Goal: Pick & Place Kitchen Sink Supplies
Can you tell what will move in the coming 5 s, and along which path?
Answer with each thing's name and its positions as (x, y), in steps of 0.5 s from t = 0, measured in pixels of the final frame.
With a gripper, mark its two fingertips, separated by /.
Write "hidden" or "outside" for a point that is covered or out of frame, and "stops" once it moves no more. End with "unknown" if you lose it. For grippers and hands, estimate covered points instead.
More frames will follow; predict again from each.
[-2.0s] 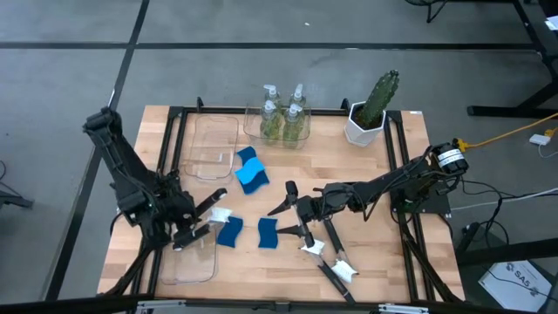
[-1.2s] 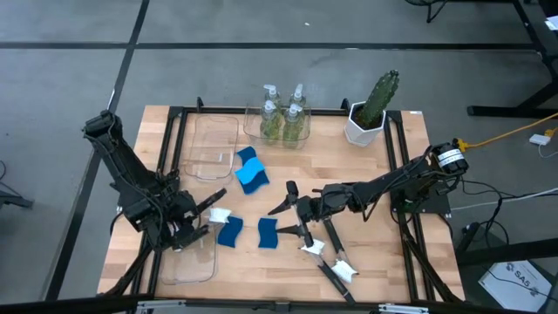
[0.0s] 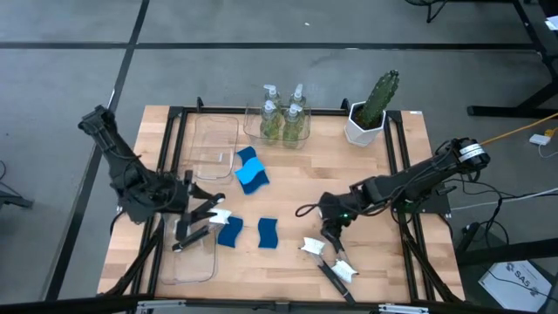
black-handled dish brush: (338, 250) (340, 249) (343, 244) (348, 237) (319, 212) (292, 196) (282, 203) (281, 205) (281, 205) (279, 204) (276, 204)
robot's left gripper: (218, 198)/(217, 213) (234, 190)/(235, 203) (241, 188)/(243, 200) (245, 189)/(247, 202) (247, 189)/(248, 202) (255, 185)/(257, 199) (274, 185)/(275, 200) (280, 200)/(276, 214) (284, 199)/(281, 213) (288, 199)/(286, 213) (288, 202)/(287, 210)
robot's right gripper: (322, 235)/(328, 225) (328, 228)/(336, 219) (329, 233)/(337, 224) (332, 228)/(336, 223) (309, 204)/(313, 199) (283, 187)/(286, 180) (273, 196)/(274, 188) stops

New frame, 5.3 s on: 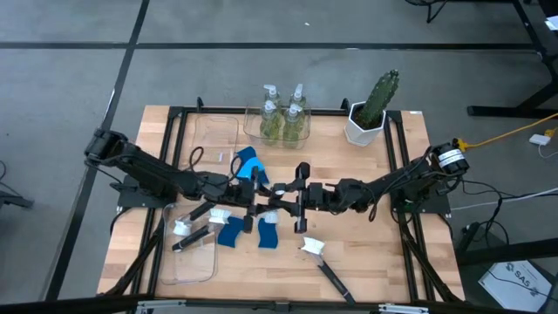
black-handled dish brush: (274, 203) (248, 194) (219, 218) (212, 220) (205, 222) (200, 224) stops
robot's left gripper: (283, 197)/(282, 205) (256, 188)/(256, 196) (225, 217)/(222, 224) (208, 220)/(207, 226) (204, 218)/(205, 223) (200, 221)/(201, 229) (202, 217)/(201, 226) (210, 209)/(208, 219) (215, 202)/(214, 213) (222, 199)/(221, 210) (224, 196)/(223, 207)
robot's right gripper: (270, 201)/(270, 190) (268, 211)/(269, 190) (268, 215)/(269, 194) (269, 217)/(271, 196) (269, 217)/(271, 196) (269, 217)/(271, 196) (270, 217)/(271, 196) (284, 227)/(287, 211) (316, 259)/(318, 250) (326, 263)/(327, 252) (316, 270)/(315, 257)

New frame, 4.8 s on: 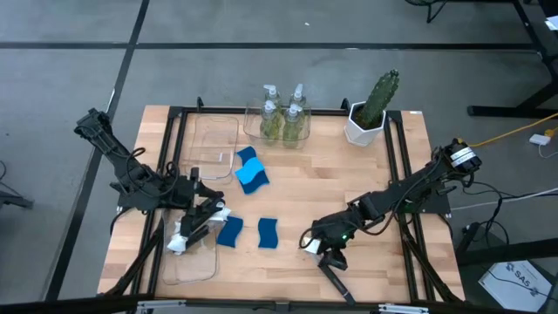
black-handled dish brush: (330, 270) (330, 270) (330, 270) (333, 260) (332, 241) (326, 219) (309, 203) (277, 197) (264, 197) (261, 196) (237, 212)
robot's left gripper: (224, 196)/(223, 208) (227, 190)/(226, 201) (228, 188)/(228, 199) (228, 192)/(228, 203) (228, 192)/(227, 203) (228, 191)/(227, 202) (241, 187)/(240, 199) (260, 189)/(258, 206) (269, 189)/(267, 207) (268, 196)/(268, 202) (242, 205)/(241, 210)
robot's right gripper: (319, 266)/(317, 255) (318, 268)/(320, 253) (327, 277)/(332, 264) (319, 265)/(325, 254) (330, 242)/(335, 236) (331, 221)/(336, 215) (290, 197)/(294, 189) (265, 199)/(267, 190) (257, 201)/(258, 191) (256, 203)/(257, 189) (263, 208)/(267, 185)

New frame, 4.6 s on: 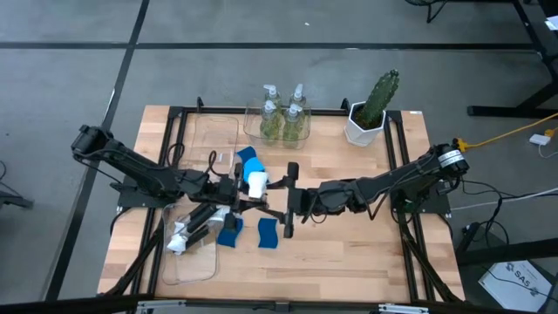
black-handled dish brush: (261, 196) (231, 216) (201, 236) (198, 247) (202, 251) (204, 251) (201, 248) stops
robot's left gripper: (267, 195)/(267, 201) (232, 216)/(230, 221) (211, 242)/(210, 246) (205, 250)/(204, 254) (203, 250)/(203, 257) (202, 247)/(202, 255) (199, 245)/(199, 254) (201, 231)/(201, 241) (207, 210)/(206, 221) (214, 182)/(214, 193) (214, 176)/(216, 186)
robot's right gripper: (256, 206)/(258, 187) (264, 209)/(268, 186) (273, 210)/(278, 190) (273, 211)/(279, 191) (274, 212)/(279, 191) (272, 214)/(278, 194) (272, 214)/(277, 194) (272, 213)/(277, 193) (273, 202)/(277, 181) (276, 190)/(275, 171) (277, 184)/(278, 165)

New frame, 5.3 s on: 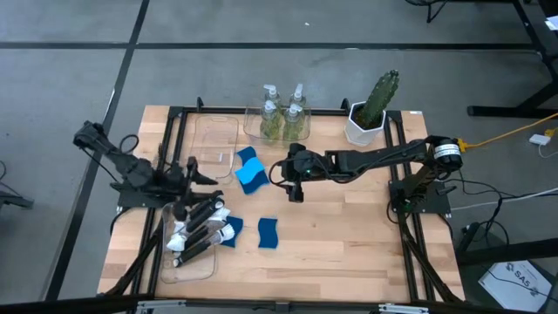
robot's left gripper: (218, 183)/(216, 194) (210, 177)/(207, 188) (217, 176)/(215, 187) (220, 183)/(218, 194) (221, 180)/(219, 191) (222, 173)/(221, 184) (222, 171)/(221, 182) (219, 159)/(220, 169) (217, 152)/(219, 161) stops
robot's right gripper: (277, 184)/(278, 165) (275, 183)/(277, 164) (273, 181)/(275, 162) (273, 177)/(276, 159) (272, 177)/(275, 158) (265, 183)/(266, 165) (253, 180)/(255, 162) (256, 174)/(259, 159) (258, 171)/(262, 163) (260, 169)/(263, 165) (262, 164)/(262, 163)

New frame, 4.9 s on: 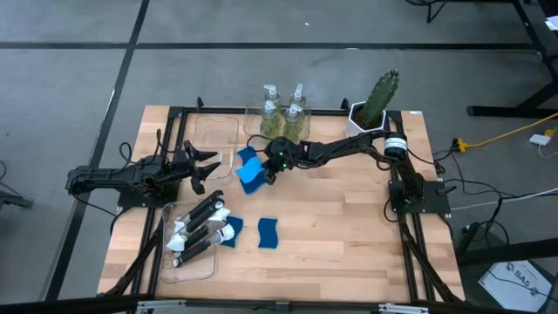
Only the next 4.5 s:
two-tone blue sponge: (250, 170) (242, 156) (235, 142) (228, 131) (224, 134) (220, 136) stops
robot's right gripper: (262, 165)/(262, 164) (256, 157)/(256, 157) (255, 138)/(255, 138) (239, 126)/(239, 126) (234, 140)/(235, 138) (233, 156)/(236, 143) (254, 184)/(253, 172) (257, 190)/(254, 179) (258, 185)/(256, 176) (254, 181)/(254, 181)

